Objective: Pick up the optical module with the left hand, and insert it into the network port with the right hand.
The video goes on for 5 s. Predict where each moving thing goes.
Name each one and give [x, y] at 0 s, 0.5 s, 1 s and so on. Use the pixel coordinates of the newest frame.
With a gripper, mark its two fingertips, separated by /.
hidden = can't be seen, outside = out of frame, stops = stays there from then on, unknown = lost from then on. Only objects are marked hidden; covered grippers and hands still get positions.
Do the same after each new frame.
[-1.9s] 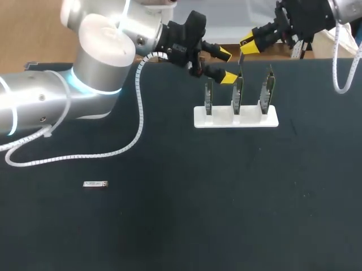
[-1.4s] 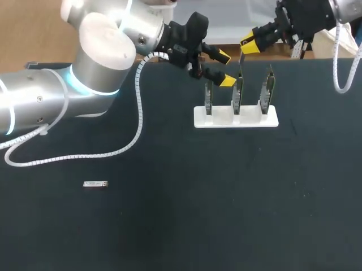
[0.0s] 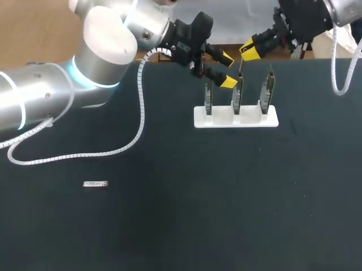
silver optical module: [242, 61] [241, 63] [240, 64] [240, 65] [241, 66] [241, 68] stops
robot's right gripper: [243, 56]/[242, 52] [241, 58]/[240, 55] [241, 60]/[240, 57] [240, 60]/[239, 57] [241, 61]/[240, 58] [241, 64]/[240, 61] [241, 67]/[240, 64] [241, 71]/[239, 63] [246, 72]/[243, 53] [254, 65]/[249, 45] [249, 58]/[247, 48]

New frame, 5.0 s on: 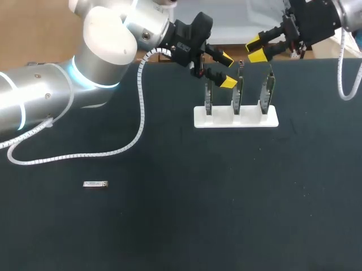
silver optical module: [240, 70] [240, 70] [240, 72] [240, 74] [240, 76] stops
robot's right gripper: [249, 58]/[247, 48] [239, 54]/[239, 54] [239, 58]/[239, 57] [239, 60]/[239, 60] [238, 63]/[238, 63] [237, 65]/[237, 65] [236, 67]/[236, 67] [234, 68]/[234, 68] [235, 59]/[235, 59] [237, 63]/[237, 63] [238, 65]/[238, 64]

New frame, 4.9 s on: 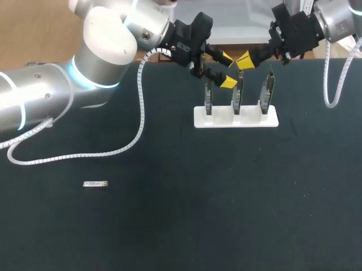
robot's right gripper: [238, 65]/[238, 64] [239, 53]/[239, 53] [265, 45]/[265, 45] [287, 58]/[287, 58] [294, 67]/[294, 67] [290, 65]/[290, 65] [288, 64]/[288, 64] [287, 66]/[286, 64] [291, 72]/[283, 57] stops

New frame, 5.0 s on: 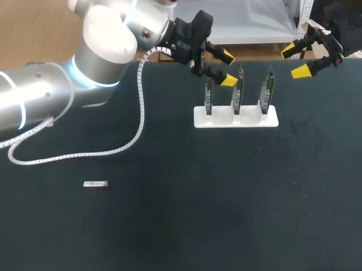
robot's left gripper: [232, 62]/[235, 82] [228, 33]/[230, 56] [186, 20]/[186, 47] [133, 44]/[134, 71] [128, 45]/[130, 73] [123, 55]/[123, 87] [92, 98]/[95, 129] [91, 128]/[88, 160] [90, 149]/[87, 181] [89, 164]/[89, 196] [87, 171]/[85, 202]

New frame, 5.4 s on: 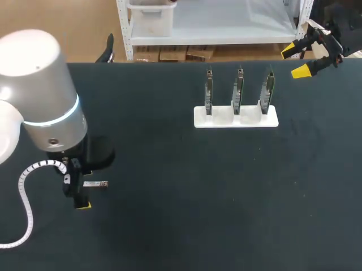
silver optical module: [96, 184] [96, 184] [96, 184] [96, 184] [96, 184] [96, 184] [97, 183] [107, 150] [121, 108] [133, 72] [157, 63]
robot's left gripper: [87, 174]/[86, 205] [88, 174]/[87, 205] [89, 175]/[87, 205] [90, 175]/[87, 205] [90, 176]/[87, 205] [89, 180]/[87, 200] [88, 187]/[88, 191] [97, 156]/[97, 160] [125, 90]/[126, 94] [128, 75]/[129, 80] [162, 60]/[162, 64]

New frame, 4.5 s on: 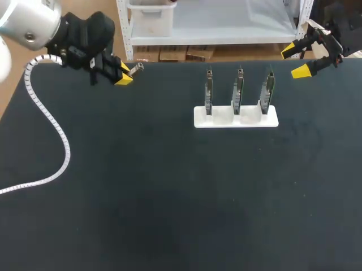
silver optical module: [133, 72] [157, 63] [182, 54] [206, 46] [229, 39] [254, 41] [266, 44] [273, 45] [277, 49] [279, 50] [279, 51]
robot's left gripper: [128, 75]/[129, 80] [162, 60]/[162, 64] [204, 51]/[205, 55] [206, 52]/[206, 56] [231, 47]/[231, 51] [258, 46]/[258, 49] [270, 52]/[270, 55] [273, 52]/[273, 55] [276, 56]/[277, 59] stops

